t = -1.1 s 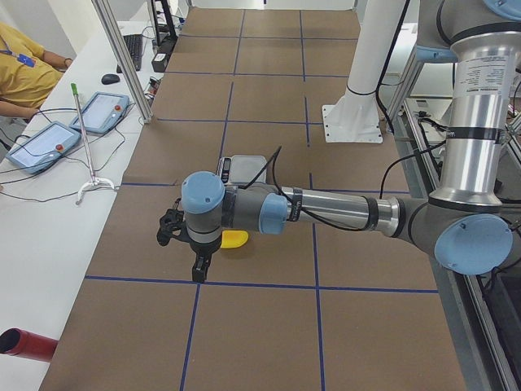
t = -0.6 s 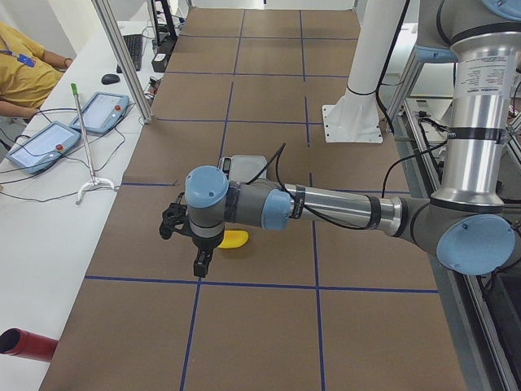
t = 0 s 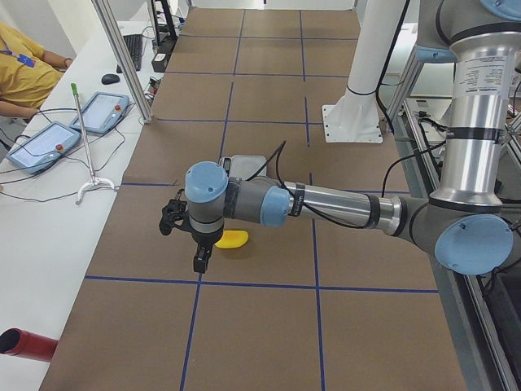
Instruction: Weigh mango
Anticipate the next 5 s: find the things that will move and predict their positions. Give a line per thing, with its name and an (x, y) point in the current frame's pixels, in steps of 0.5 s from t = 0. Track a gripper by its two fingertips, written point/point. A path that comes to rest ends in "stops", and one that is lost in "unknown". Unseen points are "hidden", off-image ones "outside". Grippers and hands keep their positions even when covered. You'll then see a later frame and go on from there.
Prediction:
yellow mango: (231, 239) (231, 239) (231, 239) (231, 239) (230, 228) (229, 211) (237, 178) (244, 161) (248, 163) hidden hidden
black robot gripper: (199, 272)/(204, 261) (210, 256)/(214, 244) (219, 249)/(222, 238) (226, 249)/(228, 238) (229, 238)/(231, 227) (231, 221)/(232, 210) (240, 187)/(241, 177) (247, 169)/(247, 160) (248, 169)/(249, 160) (236, 188)/(238, 179) (216, 219)/(219, 209)

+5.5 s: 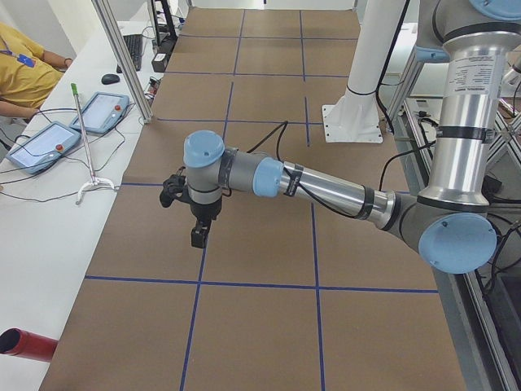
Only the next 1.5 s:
black robot gripper: (198, 247)/(202, 236) (202, 259)/(206, 248) (206, 271)/(210, 260) (208, 277)/(212, 266)

